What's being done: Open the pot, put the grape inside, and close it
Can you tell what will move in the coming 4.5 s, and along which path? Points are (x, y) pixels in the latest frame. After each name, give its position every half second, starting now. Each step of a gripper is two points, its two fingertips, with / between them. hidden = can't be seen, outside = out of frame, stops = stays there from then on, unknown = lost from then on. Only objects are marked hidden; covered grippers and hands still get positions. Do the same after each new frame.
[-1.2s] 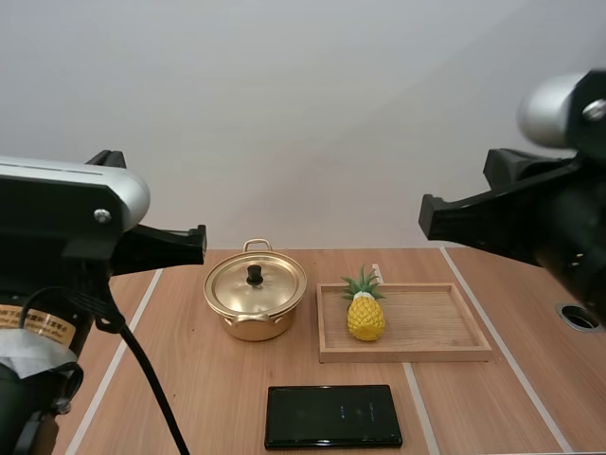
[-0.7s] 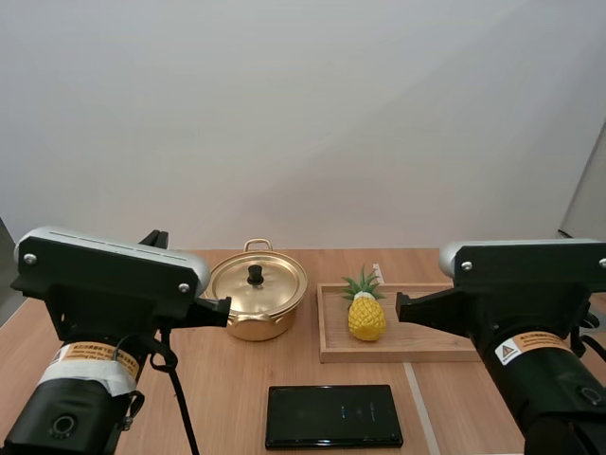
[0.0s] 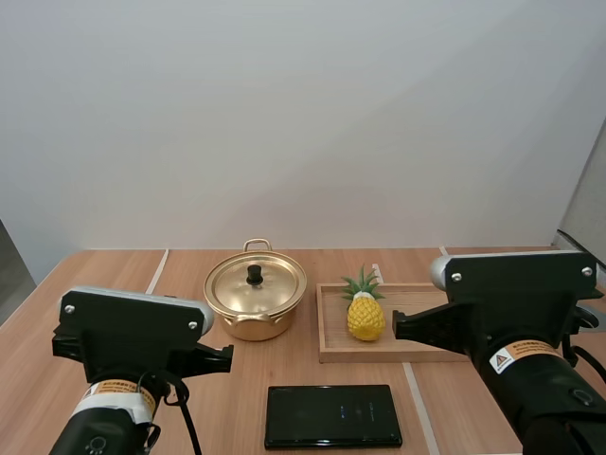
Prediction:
robot's left gripper: (170, 302)/(170, 302) (173, 300)/(173, 300) (166, 321)/(166, 321) (165, 322)/(165, 322) (179, 326)/(179, 326) (187, 327)/(187, 327) (183, 323)/(183, 323) stops
robot's right gripper: (454, 280)/(454, 280) (444, 321)/(444, 321) (441, 334)/(441, 334) stops

